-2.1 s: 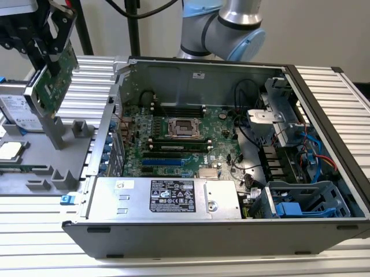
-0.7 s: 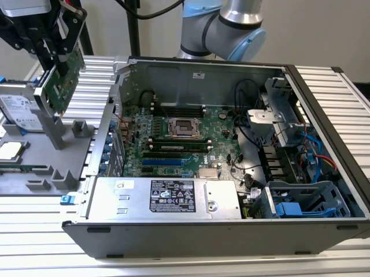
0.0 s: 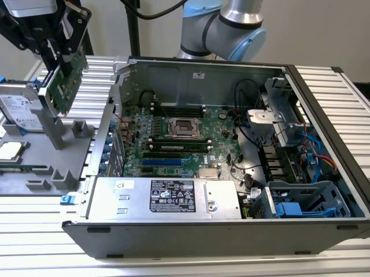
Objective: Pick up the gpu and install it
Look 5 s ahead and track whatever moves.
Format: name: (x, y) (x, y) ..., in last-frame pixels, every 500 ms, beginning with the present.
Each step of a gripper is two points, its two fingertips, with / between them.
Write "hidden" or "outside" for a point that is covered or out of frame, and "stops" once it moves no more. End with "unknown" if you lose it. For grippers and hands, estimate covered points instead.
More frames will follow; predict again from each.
green graphics card: (64, 83) (66, 83) (69, 83) (72, 83) (75, 83) (78, 83) (81, 83) (85, 83) (87, 83) (90, 83) (93, 83)
gripper: (61, 71)/(61, 71) (64, 71)/(64, 71) (67, 71)/(67, 71) (70, 71)/(70, 71) (73, 72)/(73, 72) (76, 72)/(76, 72) (80, 72)/(80, 72) (83, 72)/(83, 72) (87, 72)/(87, 72) (90, 72)/(90, 72) (93, 72)/(93, 72)

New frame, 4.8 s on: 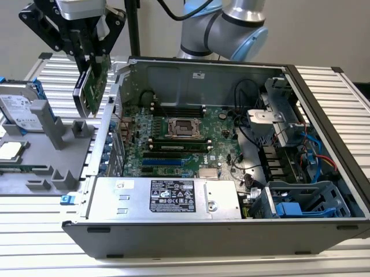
green graphics card: (92, 83) (95, 83) (99, 83) (102, 83) (106, 83) (110, 83) (114, 83) (119, 83) (123, 83) (126, 83) (130, 83)
gripper: (91, 72)/(91, 72) (95, 72)/(95, 72) (98, 73)/(98, 73) (102, 73)/(102, 73) (106, 73)/(106, 73) (111, 73)/(111, 73) (115, 73)/(115, 73) (120, 73)/(120, 73) (124, 74)/(124, 74) (127, 74)/(127, 74) (131, 74)/(131, 74)

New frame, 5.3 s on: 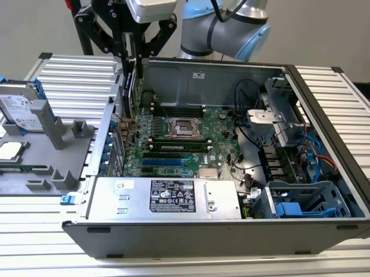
green graphics card: (132, 83) (136, 83) (139, 83) (143, 83) (147, 83) (151, 83) (155, 83) (158, 83) (162, 83) (166, 83) (170, 83)
gripper: (133, 74)/(133, 74) (137, 74)/(137, 74) (141, 74)/(141, 74) (145, 74)/(145, 74) (149, 75)/(149, 75) (152, 75)/(152, 75) (156, 75)/(156, 75) (159, 75)/(159, 75) (163, 75)/(163, 75) (166, 75)/(166, 75) (170, 75)/(170, 75)

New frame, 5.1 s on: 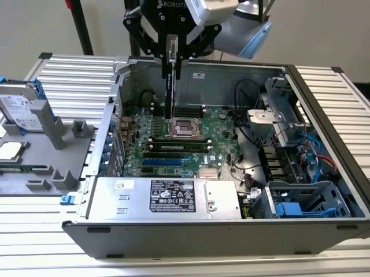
green graphics card: (171, 83) (174, 83) (177, 83) (181, 83) stops
gripper: (170, 75)/(170, 75) (173, 76)/(173, 76) (177, 76)/(177, 76) (180, 76)/(180, 76) stops

